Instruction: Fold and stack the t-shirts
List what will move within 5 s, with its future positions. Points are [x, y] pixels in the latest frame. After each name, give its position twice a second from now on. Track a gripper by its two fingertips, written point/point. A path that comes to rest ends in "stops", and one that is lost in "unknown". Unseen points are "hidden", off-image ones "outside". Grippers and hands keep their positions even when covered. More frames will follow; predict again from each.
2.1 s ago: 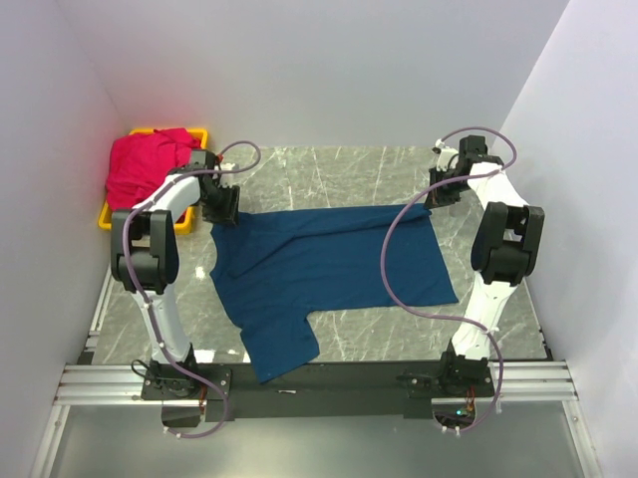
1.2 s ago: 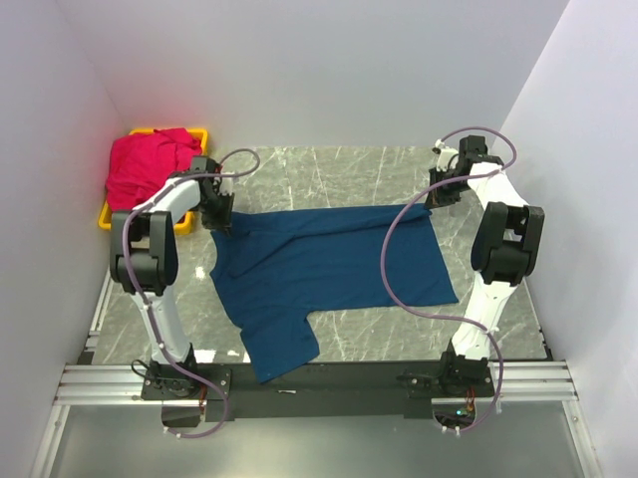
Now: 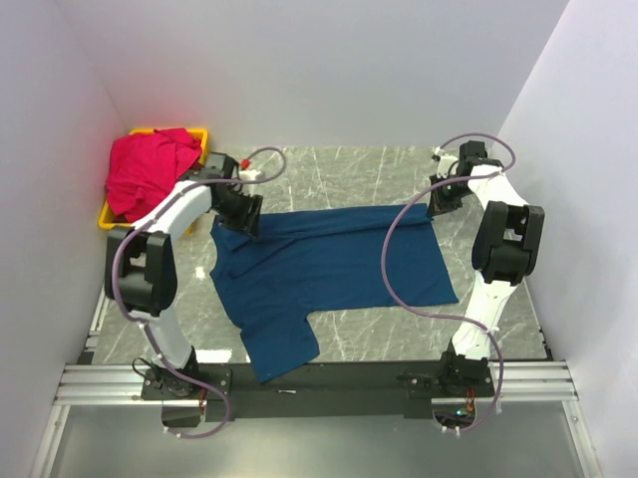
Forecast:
robot's left gripper: [244, 233]/[258, 236] [253, 235]/[257, 237] [259, 242]/[259, 242] [248, 234]/[260, 240] [256, 241]/[256, 241] [282, 257]/[282, 257] [296, 260]/[299, 262] [247, 265]/[258, 273] [243, 279]/[258, 290] [247, 283]/[253, 287] [249, 286]/[249, 286]

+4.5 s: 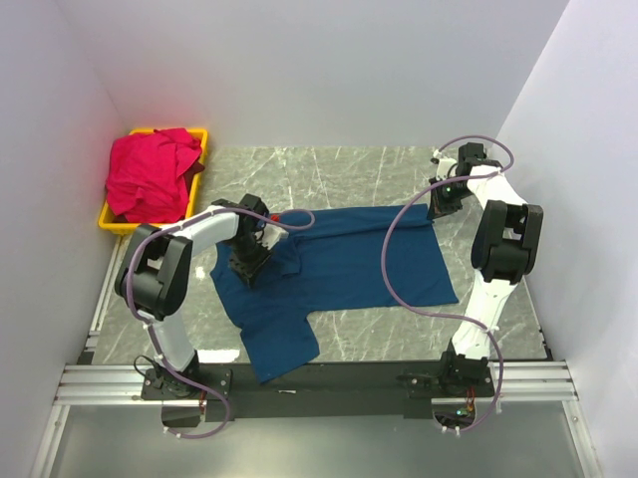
blue t-shirt: [318, 272] [318, 272] [318, 272] [318, 272] [318, 272] [318, 272] [318, 272] [318, 272] [318, 273] [318, 273] [316, 250]
robot's left gripper: [247, 283]/[252, 287] [249, 286]/[249, 286] [258, 282]/[258, 282] [253, 286]/[253, 286] [275, 226]/[287, 235] [293, 234]/[304, 242] [298, 237]/[303, 241] [298, 247]/[298, 247] [268, 226]/[277, 231] [233, 228]/[242, 229] [235, 203]/[241, 203]
robot's right gripper: [429, 218]/[429, 218] [429, 219]/[429, 219] [429, 219]/[429, 219] [431, 220]/[431, 220] [430, 217]/[434, 216] [418, 222]/[420, 221] [422, 229]/[422, 229] [421, 230]/[423, 229] [420, 228]/[422, 227] [406, 219]/[407, 219] [416, 201]/[417, 201]

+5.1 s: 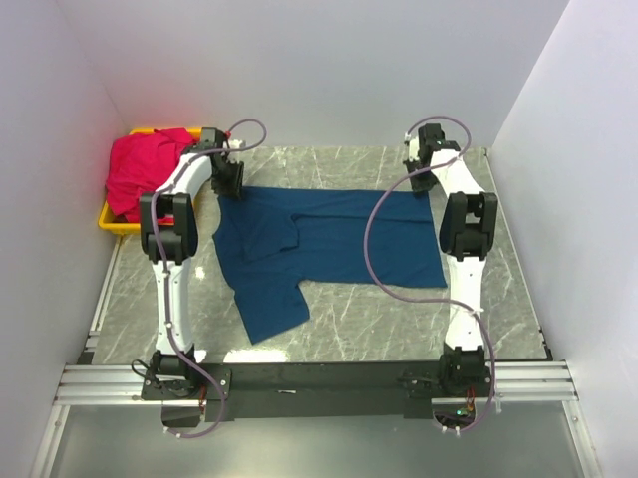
blue t-shirt: [316, 246] [315, 243] [315, 243] [315, 243] [315, 243] [315, 244] [315, 245] [315, 246] [320, 239] [322, 232] [321, 229]
robot's left gripper: [234, 198]/[242, 199] [220, 186]/[239, 193] [224, 265]/[233, 274] [223, 267]/[232, 277] [228, 273]/[237, 284] [231, 278]/[239, 290] [235, 283]/[237, 286] [232, 290]/[232, 290] [227, 262]/[227, 262] [233, 228]/[233, 228] [232, 221]/[232, 221]
robot's right gripper: [416, 196]/[417, 195] [417, 188]/[439, 178] [425, 292]/[433, 283] [426, 281]/[433, 273] [429, 288]/[435, 279] [431, 288]/[438, 279] [432, 291]/[438, 282] [441, 283]/[441, 283] [451, 266]/[451, 266] [447, 237]/[447, 237] [441, 232]/[441, 232]

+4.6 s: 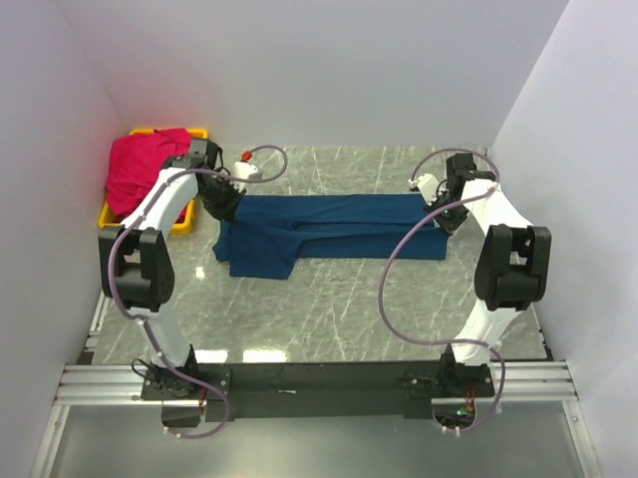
robot's left gripper: [233, 221]/[233, 221] [230, 223]/[230, 223] [210, 216]/[224, 224] [206, 242]/[219, 246] [215, 245]/[227, 247] [220, 247]/[229, 248] [227, 247]/[227, 247] [217, 259]/[217, 259] [208, 261]/[220, 263] [233, 280]/[244, 288] [242, 276]/[247, 279]
robot's right gripper: [446, 233]/[446, 233] [438, 230]/[438, 230] [434, 219]/[449, 211] [424, 246]/[438, 244] [425, 245]/[439, 245] [428, 246]/[441, 247] [433, 248]/[433, 248] [442, 256]/[442, 256] [442, 252]/[449, 252] [414, 235]/[419, 234] [403, 239]/[407, 237]

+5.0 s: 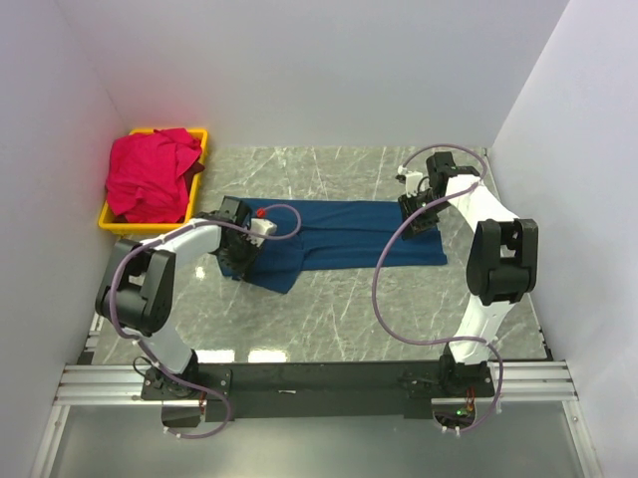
robot's left gripper: [244, 277]/[247, 279] [252, 263]/[252, 263] [259, 205]/[259, 205] [235, 213]/[249, 214] [228, 259]/[242, 261] [230, 210]/[246, 212] [230, 205]/[245, 202] stops
robot's right gripper: [403, 238]/[407, 237] [403, 239]/[407, 237] [407, 237]/[410, 237] [391, 232]/[397, 230] [397, 238]/[405, 233] [367, 224]/[374, 220] [293, 225]/[298, 216] [265, 243]/[268, 234] [266, 250]/[270, 240] [270, 253]/[273, 244] [269, 256]/[272, 247]

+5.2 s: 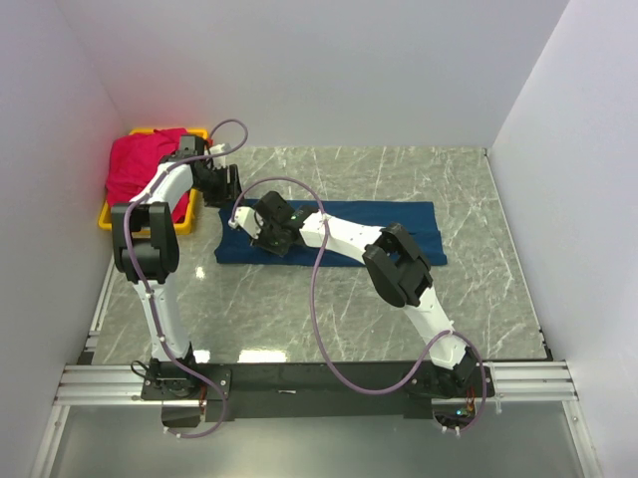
robot's left gripper: [231, 207]/[246, 205] [233, 207]/[246, 204] [235, 208]/[249, 205] [242, 218]/[254, 216] [240, 219]/[253, 217] [245, 217]/[245, 217] [242, 202]/[242, 202] [238, 200]/[238, 200] [236, 210]/[236, 210] [233, 231]/[236, 230] [259, 189]/[274, 194]
robot's right gripper: [271, 252]/[272, 249] [277, 232]/[277, 232] [278, 215]/[278, 215] [277, 212]/[277, 212] [278, 212]/[278, 212] [283, 209]/[283, 209] [293, 192]/[293, 192] [291, 194]/[291, 194] [295, 204]/[295, 204] [295, 210]/[295, 210] [392, 187]/[402, 180]

